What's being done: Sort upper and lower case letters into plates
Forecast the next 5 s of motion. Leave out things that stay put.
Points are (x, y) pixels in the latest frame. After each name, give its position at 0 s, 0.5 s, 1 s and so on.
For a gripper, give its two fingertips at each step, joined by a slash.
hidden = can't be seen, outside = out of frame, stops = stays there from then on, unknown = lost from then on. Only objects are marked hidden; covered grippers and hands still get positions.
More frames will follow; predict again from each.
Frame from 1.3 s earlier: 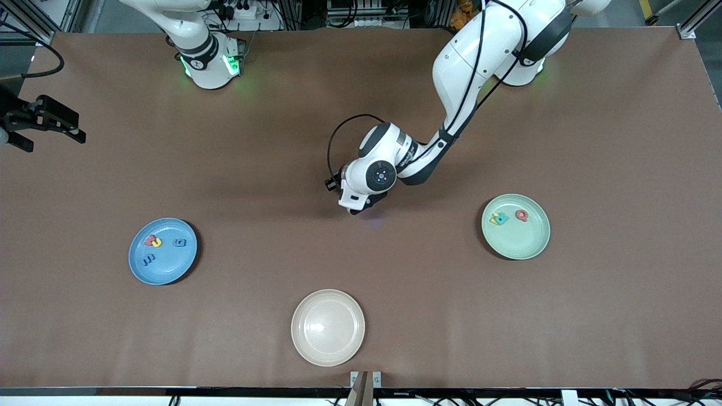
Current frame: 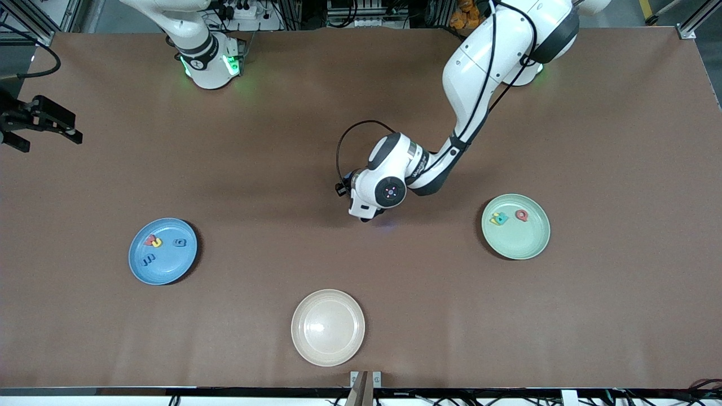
robot's left gripper: (345, 181)/(354, 175) (354, 186)/(363, 180) (412, 195)/(424, 191) (482, 204)/(495, 203) (500, 205)/(512, 206) (500, 205)/(512, 206) (504, 206)/(517, 207) (510, 213)/(522, 215) (512, 214)/(524, 216) (506, 216)/(534, 219) (524, 225)/(557, 226)
robot's right gripper: (33, 148)/(81, 140) (22, 147)/(70, 141) (20, 145)/(69, 139) (18, 143)/(68, 137) (16, 142)/(66, 135) (16, 141)/(67, 135) (17, 141)/(67, 134) (15, 141)/(65, 134) (12, 136)/(62, 133) (10, 135)/(60, 132) (6, 134)/(57, 131)

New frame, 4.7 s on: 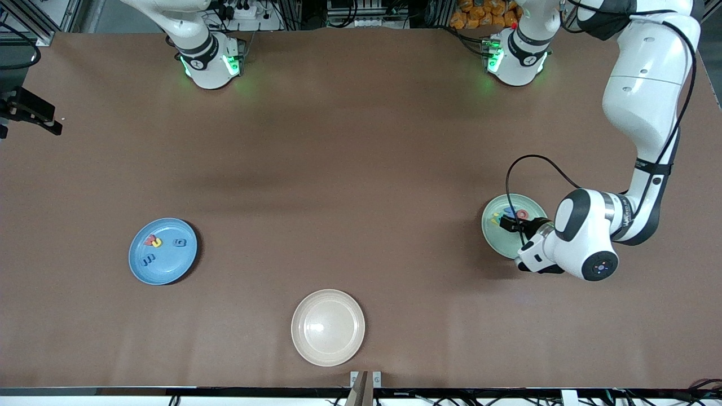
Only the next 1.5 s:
robot's left gripper: (505, 218)/(534, 220) (541, 226)/(577, 227) (601, 183)/(650, 181) (601, 161)/(650, 159)
robot's right gripper: (10, 135)/(61, 132) outside/(51, 131) outside/(44, 130) outside/(35, 130)

